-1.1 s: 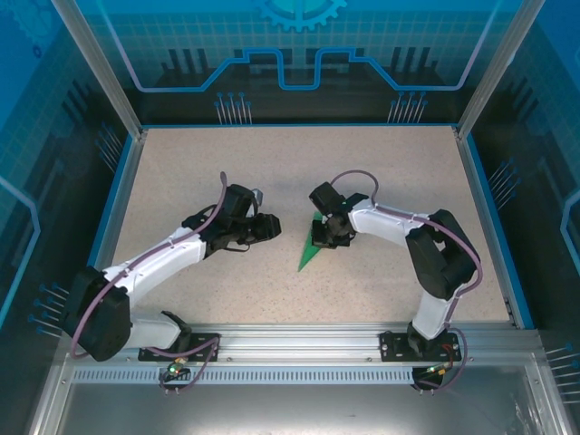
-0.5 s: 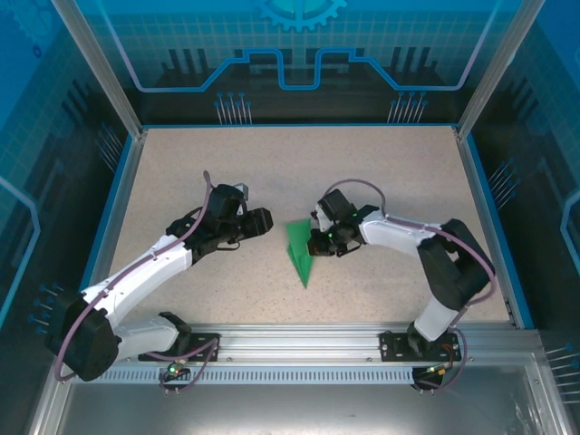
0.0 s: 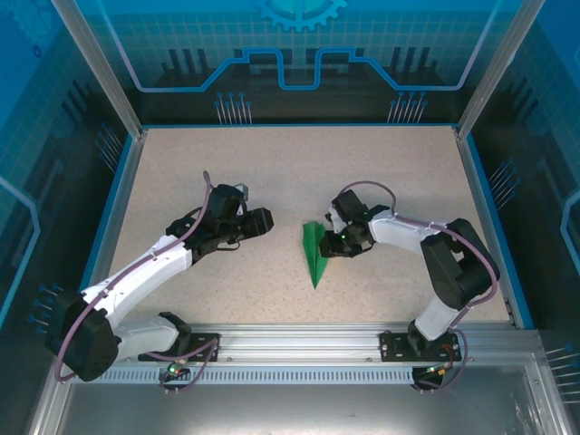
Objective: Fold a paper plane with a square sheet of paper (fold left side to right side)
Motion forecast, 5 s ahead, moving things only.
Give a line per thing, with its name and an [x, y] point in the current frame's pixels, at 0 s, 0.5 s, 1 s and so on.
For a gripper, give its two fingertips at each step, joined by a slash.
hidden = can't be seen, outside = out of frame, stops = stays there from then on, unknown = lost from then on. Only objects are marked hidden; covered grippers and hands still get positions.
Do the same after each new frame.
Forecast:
green paper plane: [315, 250] [315, 250] [315, 250] [313, 243] [319, 207] [326, 185] [325, 190] stops
robot's left gripper: [251, 225]/[269, 220] [250, 224]/[271, 218] [249, 226]/[271, 220] [248, 226]/[272, 219] [240, 213]/[269, 211] [235, 213]/[265, 215] [228, 221]/[259, 221] [215, 218]/[245, 212] [189, 211]/[217, 197] [167, 215]/[198, 204] [180, 210]/[211, 207]
robot's right gripper: [324, 254]/[331, 253] [314, 252]/[332, 250] [310, 265]/[323, 263] [314, 262]/[314, 262] [326, 205]/[326, 205] [326, 201]/[326, 201] [326, 203]/[327, 203] [323, 204]/[330, 203] [341, 205]/[360, 200] [388, 220]/[422, 223] [396, 218]/[428, 221]

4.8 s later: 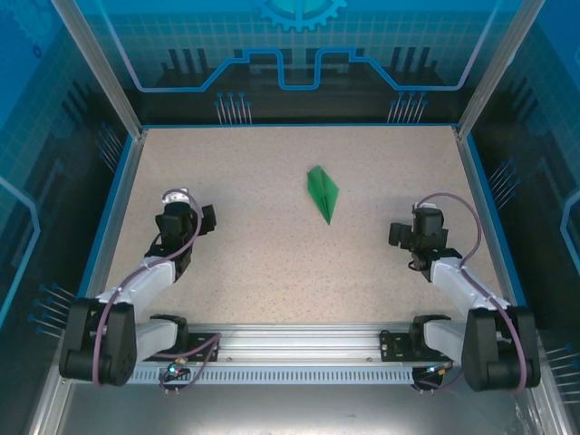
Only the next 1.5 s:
robot's left gripper: [172, 214]/[204, 208] [186, 206]/[216, 204] stops
robot's right gripper: [399, 229]/[431, 233] [385, 206]/[416, 206] [376, 203]/[406, 199] [375, 203]/[405, 199]

